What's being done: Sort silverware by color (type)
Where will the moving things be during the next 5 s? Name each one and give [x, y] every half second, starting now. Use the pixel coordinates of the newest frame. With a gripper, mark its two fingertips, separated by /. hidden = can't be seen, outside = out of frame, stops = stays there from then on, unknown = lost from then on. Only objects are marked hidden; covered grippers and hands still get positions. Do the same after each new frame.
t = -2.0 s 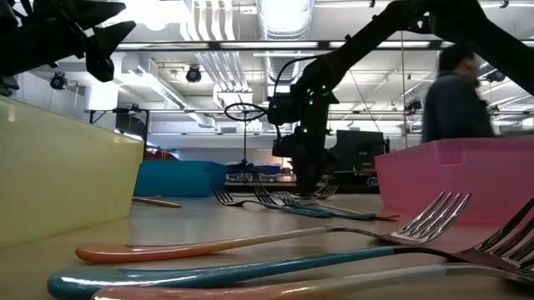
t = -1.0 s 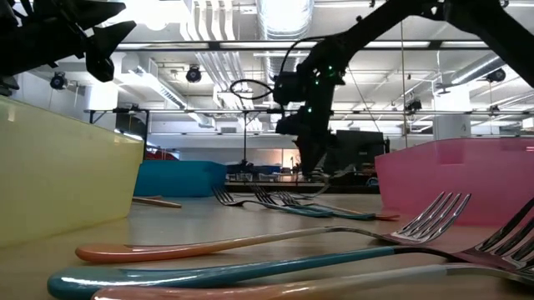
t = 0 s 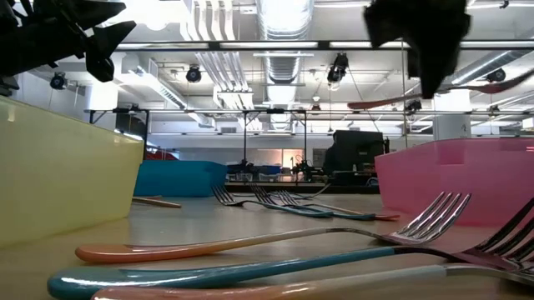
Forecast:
robot's right gripper: [422, 103]/[422, 103] [468, 142]/[468, 143] [474, 130]/[475, 135] outside/[531, 99] outside outside outside outside outside stops

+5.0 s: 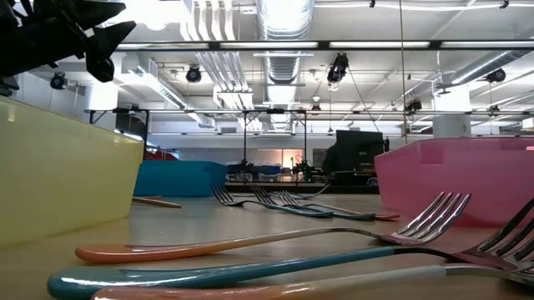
wooden chopstick: hidden hidden hidden hidden [491, 45] [206, 50] [84, 49] [15, 68] hidden hidden hidden
robot's right gripper: outside outside outside outside outside outside outside outside [5, 13]/[6, 14] outside/[3, 16] [131, 38]/[146, 51]

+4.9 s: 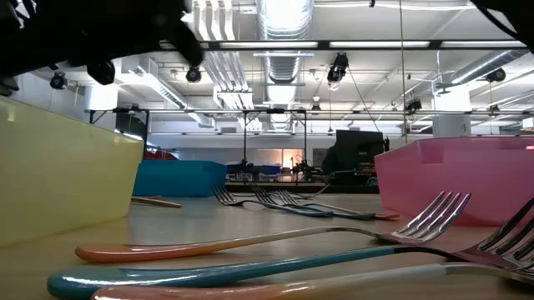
robot's right gripper: [66, 27]/[87, 42] [395, 86]/[395, 88] outside outside outside outside outside outside outside outside outside

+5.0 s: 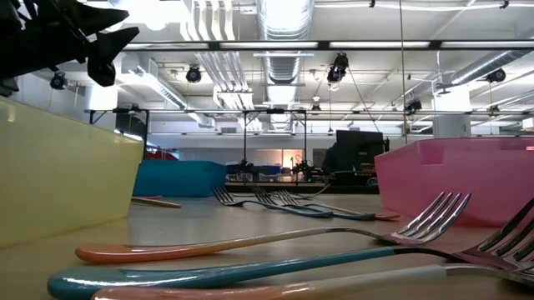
wooden chopstick: hidden [521, 30] [159, 5] [91, 48] [29, 52] hidden hidden hidden hidden hidden hidden
robot's right gripper: outside outside outside outside outside outside outside outside [276, 100]/[280, 107] [310, 165]/[310, 166] [309, 206]/[307, 204]

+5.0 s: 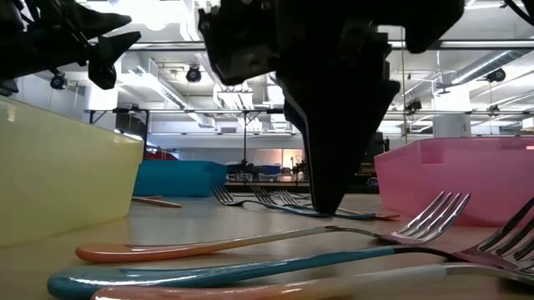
pink-handled fork: [275, 237] [276, 237] [276, 238] [276, 237] [277, 237] [277, 237] [276, 225] [271, 169] [380, 3] [434, 84] hidden
robot's right gripper: [309, 206]/[307, 204] [308, 217]/[306, 217] [304, 229]/[301, 228] [316, 245]/[314, 243] [332, 242]/[329, 240] [319, 238]/[316, 237] [310, 235]/[310, 235] [289, 154]/[289, 155] [356, 8]/[356, 8] [449, 95]/[449, 95] [494, 150]/[494, 150]

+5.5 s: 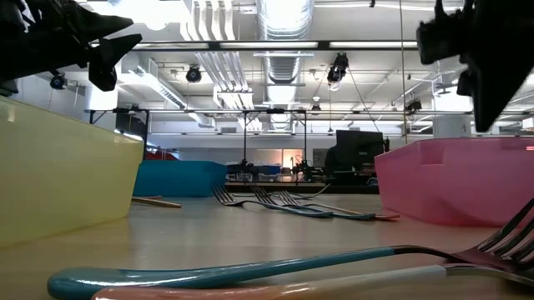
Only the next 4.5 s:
blue-handled fork: [296, 263] [296, 263] [296, 263] [296, 261] [294, 255] [293, 248] [246, 47] [177, 43] [197, 61] [188, 108]
robot's right gripper: [478, 127]/[474, 133] [393, 94]/[386, 104] [389, 131]/[373, 143] [423, 216]/[393, 221] [402, 276]/[381, 272] [356, 247]/[355, 247] [304, 50]/[303, 50] [191, 46]/[191, 46] [213, 65]/[213, 65] [192, 98]/[192, 98]

